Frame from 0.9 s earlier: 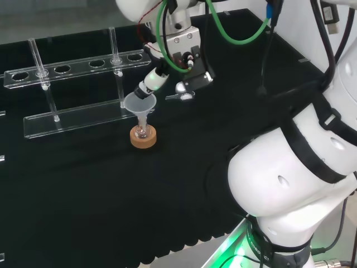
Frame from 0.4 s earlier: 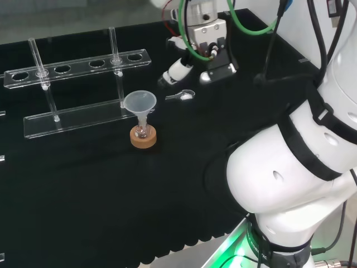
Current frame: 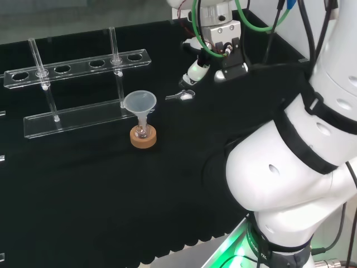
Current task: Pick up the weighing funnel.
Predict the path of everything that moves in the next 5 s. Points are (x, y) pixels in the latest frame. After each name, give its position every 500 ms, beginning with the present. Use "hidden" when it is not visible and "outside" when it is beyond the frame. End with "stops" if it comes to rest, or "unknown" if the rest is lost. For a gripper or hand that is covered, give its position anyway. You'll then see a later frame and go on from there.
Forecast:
robot's hand: (189, 71) (196, 77) (193, 78) (191, 82) (192, 87) (191, 90) (189, 91) (189, 93) (191, 95) (188, 96) (192, 97)

